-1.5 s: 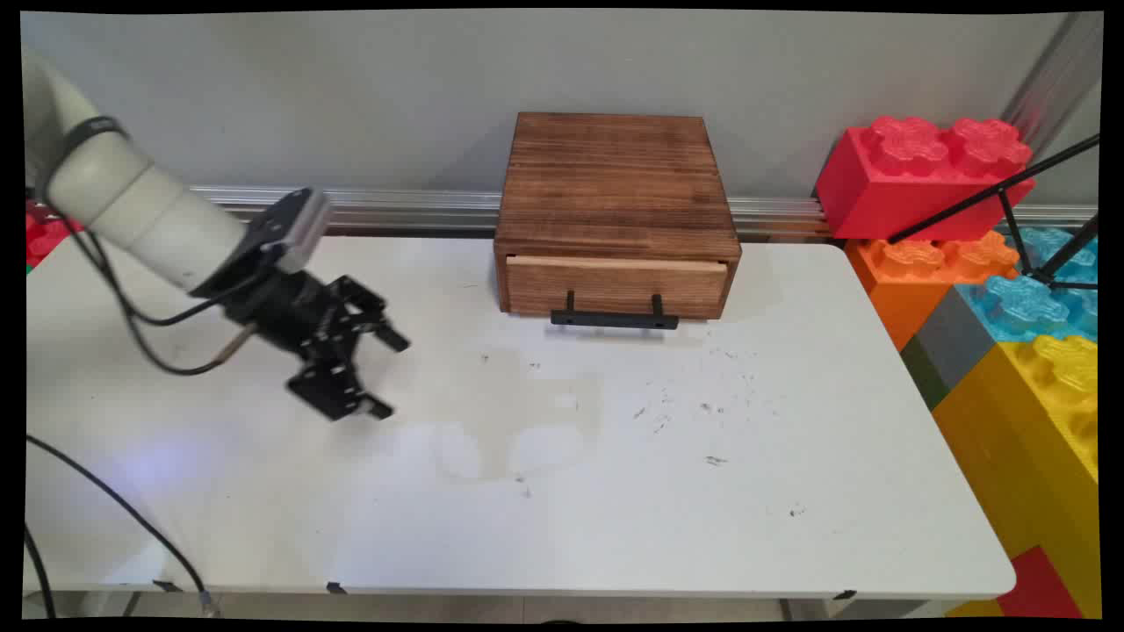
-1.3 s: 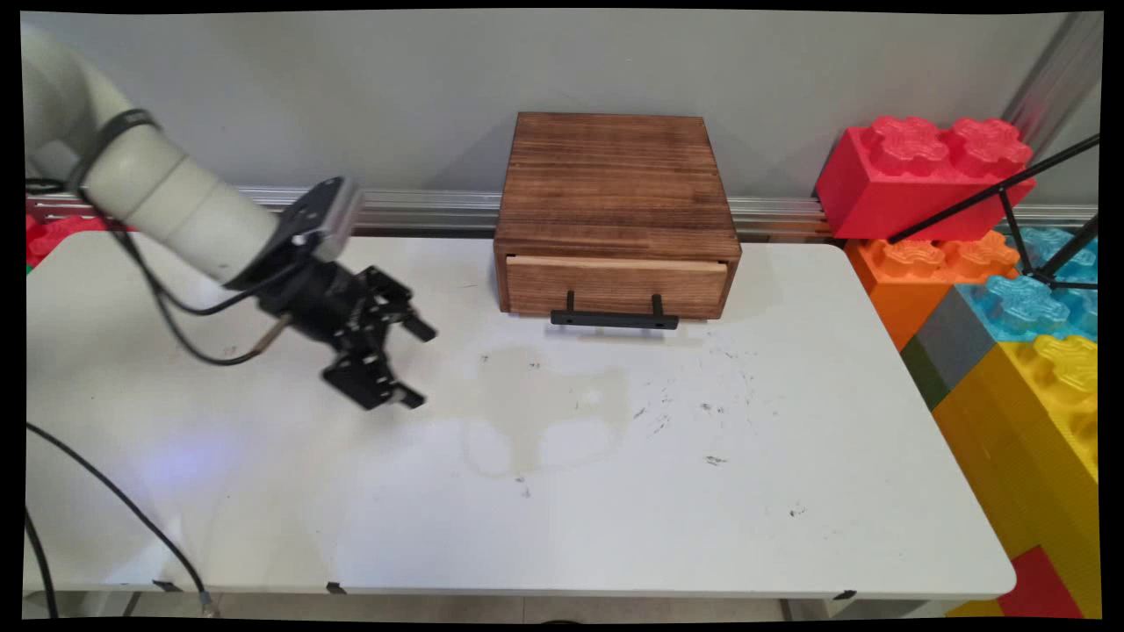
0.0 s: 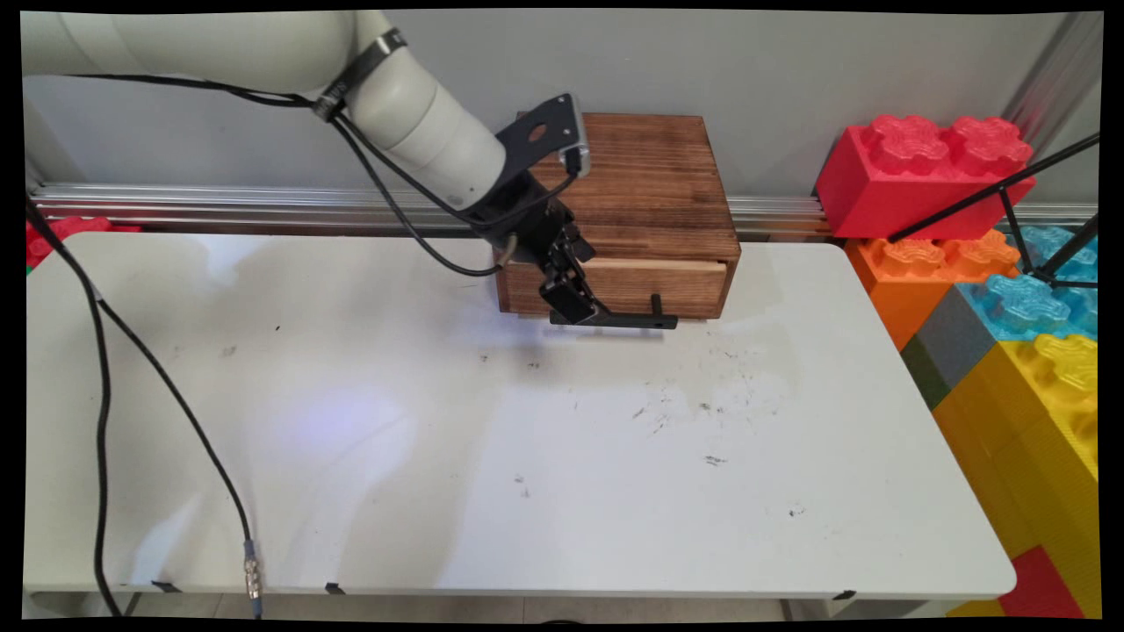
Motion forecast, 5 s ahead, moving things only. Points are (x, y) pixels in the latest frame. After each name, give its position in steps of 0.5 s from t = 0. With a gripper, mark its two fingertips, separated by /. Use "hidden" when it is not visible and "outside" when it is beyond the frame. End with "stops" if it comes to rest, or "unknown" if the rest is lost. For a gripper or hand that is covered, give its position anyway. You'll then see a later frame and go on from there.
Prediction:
wooden drawer with black handle: (616, 219) (616, 219) (616, 219) (616, 219) (616, 219) (616, 220) (616, 221) (616, 222) (617, 228) (617, 240) (618, 253)
black robot gripper: (594, 255)/(606, 314) (605, 266)/(616, 326) (618, 281)/(634, 337) (620, 288)/(635, 344) (622, 295)/(635, 350) (623, 302)/(636, 357) (623, 309)/(635, 364) (623, 316)/(634, 371) (624, 326)/(634, 383) (624, 342)/(635, 400) (625, 358)/(636, 417)

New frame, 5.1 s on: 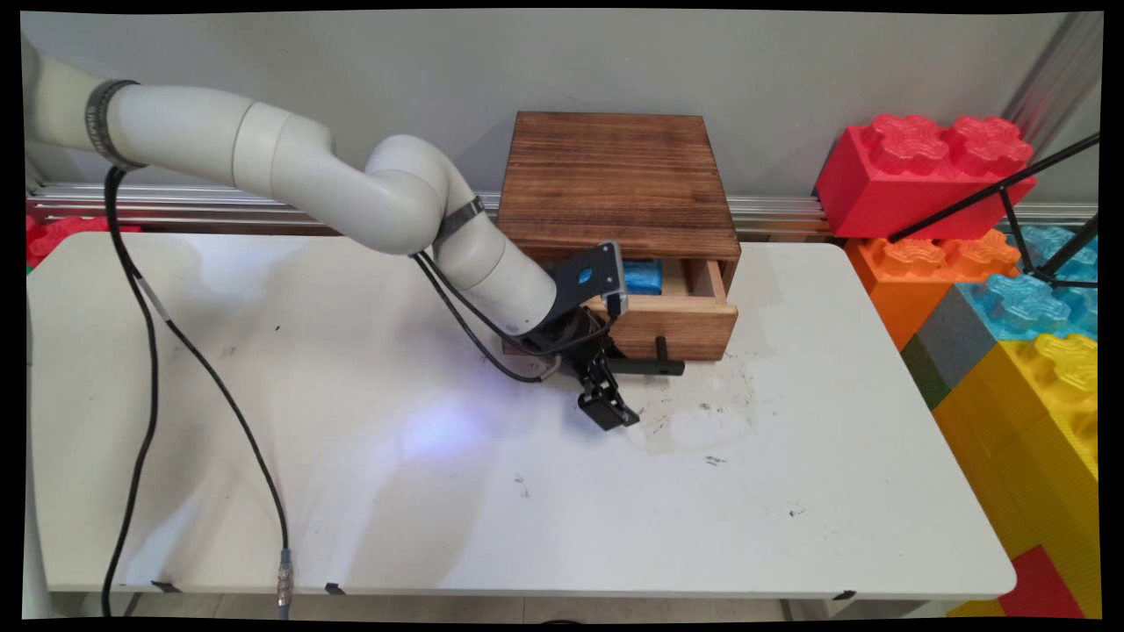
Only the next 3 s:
wooden drawer with black handle: (618, 255) (620, 273) (620, 291) (622, 307) (624, 321) (624, 333) (625, 345)
blue snack packet: (627, 276) (629, 296) (630, 316) (632, 330) (633, 343) (633, 355) (634, 366)
black robot gripper: (625, 360)/(636, 420) (627, 384)/(635, 448) (622, 409)/(630, 476) (621, 427)/(630, 497) (621, 445)/(630, 518) (620, 460)/(628, 536) (619, 475)/(626, 555)

